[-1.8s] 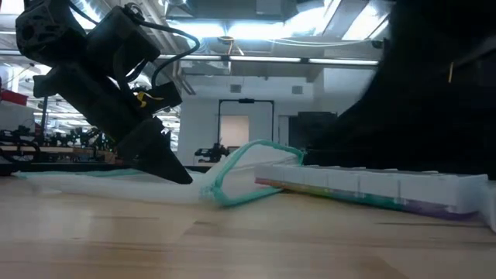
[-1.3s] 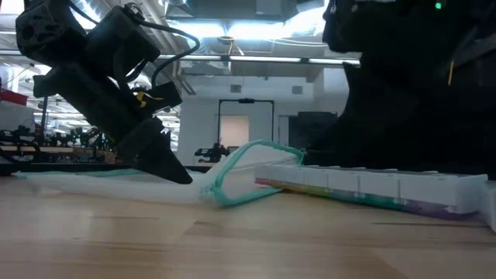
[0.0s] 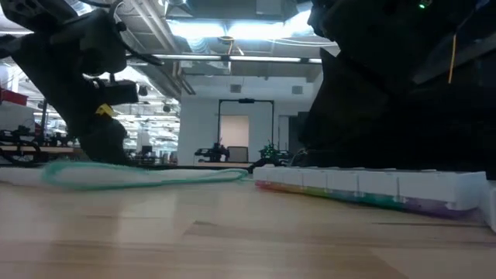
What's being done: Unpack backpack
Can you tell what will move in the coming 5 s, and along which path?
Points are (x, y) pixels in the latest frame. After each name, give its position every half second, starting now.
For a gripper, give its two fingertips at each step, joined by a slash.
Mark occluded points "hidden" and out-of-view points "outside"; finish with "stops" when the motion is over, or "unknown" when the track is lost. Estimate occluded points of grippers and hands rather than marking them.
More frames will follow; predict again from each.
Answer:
white mesh pouch with teal zipper: (105, 175) (101, 174) (101, 174) (101, 174) (120, 166) (125, 166) (116, 172) stops
robot's left gripper: (119, 155)/(129, 170) (134, 146)/(147, 155) (205, 130)/(208, 132) (216, 177)/(213, 178) (209, 175)/(209, 175) (188, 168)/(188, 168) (223, 116)/(223, 116) (284, 76)/(284, 76) (349, 98)/(355, 96) (367, 119)/(375, 121) (360, 129)/(360, 129)
robot's right gripper: (303, 129)/(321, 129) (298, 124)/(317, 126) (289, 125)/(309, 127) (291, 126)/(310, 127) (291, 126)/(310, 127) (289, 125)/(309, 125) (289, 46)/(306, 60) (386, 18)/(382, 52) outside/(480, 19) outside/(482, 14) outside

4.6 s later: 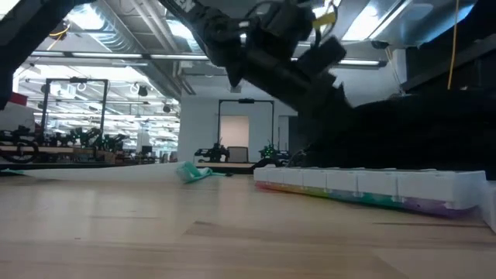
rainbow pill organizer: (370, 190) (370, 190) (351, 197) (318, 201) (322, 199) (312, 196) (295, 193) (278, 189) (268, 188) stops
black backpack: (409, 141) (401, 135) (381, 110) (368, 116) (362, 122) (358, 123) (357, 126) (356, 129) (355, 129) (355, 127) (354, 125)
robot's left gripper: (362, 128)/(370, 131) (356, 127)/(356, 126) (333, 34)/(333, 34) (312, 84)/(312, 84) (313, 86)/(313, 86) (310, 90)/(310, 90) (308, 93)/(308, 92) (305, 99)/(305, 98) stops
robot's right gripper: outside/(478, 13) outside outside (476, 85)/(484, 95) (405, 128)/(418, 123) (400, 131)/(396, 127) (410, 134)/(402, 135) (418, 162)/(408, 158) (413, 159)/(409, 158) (406, 157)/(406, 156) (391, 125)/(391, 125)

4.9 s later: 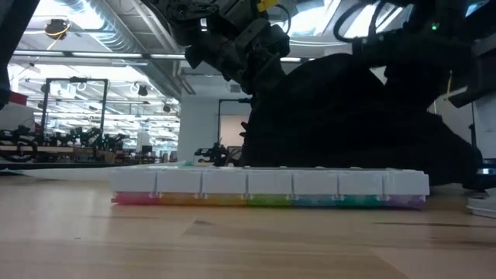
black backpack: (355, 126) (350, 121) (346, 126) (342, 132) (337, 135) (320, 142) (309, 141) (305, 142) (302, 143) (313, 140) (317, 137)
dark power bank wrapped in white cable: hidden hidden hidden (405, 45) (450, 54) (487, 72) (493, 100) (490, 136) (485, 164) (481, 178) (481, 179)
robot's left gripper: (304, 101)/(304, 100) (304, 101)/(304, 100) (304, 102)/(304, 101) (300, 109)/(300, 108) (291, 122)/(291, 122) (267, 144)/(267, 144) (256, 130)/(256, 130) (252, 129)/(252, 129) (246, 144)/(246, 144) (277, 124)/(277, 120) (299, 84)/(282, 66)
robot's right gripper: (394, 133)/(394, 133) (375, 108)/(375, 108) (352, 88)/(352, 88) (368, 13)/(368, 13) (444, 16)/(444, 16) outside outside outside outside (474, 129)/(469, 126) (345, 30)/(355, 58)

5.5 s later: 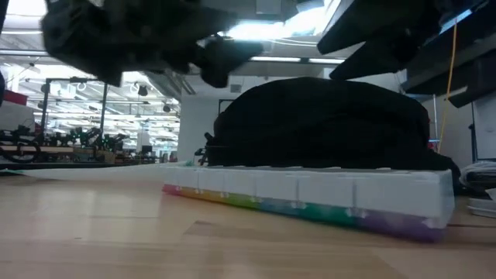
white mesh pouch with teal zipper: (116, 172) (116, 172) (116, 172) (116, 172) (107, 173) (99, 156) (89, 174) (87, 179) stops
rainbow pill organizer: (310, 197) (312, 198) (309, 197) (308, 197) (308, 197) (308, 197) (338, 199) (345, 200) stops
robot's left gripper: (260, 48)/(237, 22) (198, 53)/(178, 37) (167, 142)/(169, 146) (166, 160)/(175, 162) (151, 184)/(156, 185) (115, 196)/(95, 176) (55, 154)/(9, 100) (138, 142)/(109, 122) (126, 169)/(94, 158) (136, 180)/(115, 182) (139, 177)/(111, 175)
robot's right gripper: (322, 37)/(333, 68) outside/(303, 43) (291, 1)/(299, 45) (274, 44)/(288, 75) stops

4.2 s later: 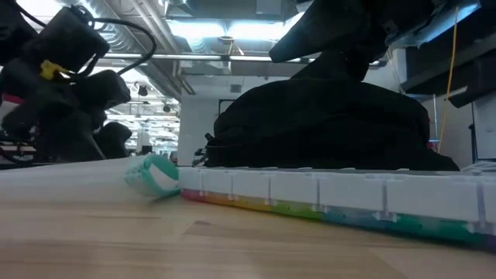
robot's left gripper: (133, 177)/(110, 176) (139, 177)/(117, 179) (138, 179)/(115, 182) (132, 190)/(112, 196) (134, 186)/(124, 188) (130, 186)/(130, 186) (153, 165)/(153, 165) (184, 140)/(172, 142) (197, 182)/(162, 188) (201, 172)/(162, 182) (187, 182)/(160, 189)

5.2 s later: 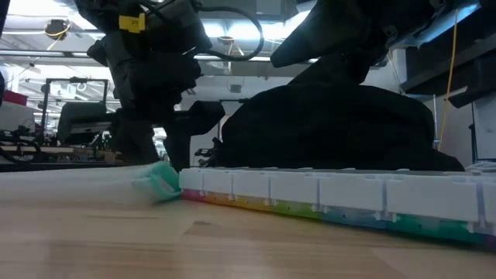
white mesh pouch with teal zipper: (88, 184) (94, 182) (98, 181) (100, 182) (108, 182) (107, 180) (105, 178) (104, 178) (103, 178) (101, 177) (99, 172)
rainbow pill organizer: (345, 200) (352, 201) (357, 202) (359, 203) (367, 204) stops
black backpack: (329, 136) (329, 136) (329, 136) (331, 136) (339, 136) (339, 136) (340, 137) (343, 138) stops
robot's left gripper: (184, 187)/(167, 192) (202, 169)/(179, 178) (212, 163)/(186, 170) (205, 187)/(176, 192) (210, 184)/(186, 189) (186, 186)/(185, 187) (226, 167)/(213, 172) (214, 170)/(186, 177) (209, 188)/(179, 193) (197, 186)/(175, 189) (184, 188)/(180, 189)
robot's right gripper: (273, 51)/(287, 80) (273, 50)/(287, 80) (272, 49)/(286, 80) (271, 51)/(286, 80) (272, 52)/(286, 81) (271, 52)/(286, 81) (271, 52)/(286, 81) (271, 53)/(286, 82) (272, 53)/(287, 82) (272, 62)/(286, 88) (270, 82)/(286, 105)

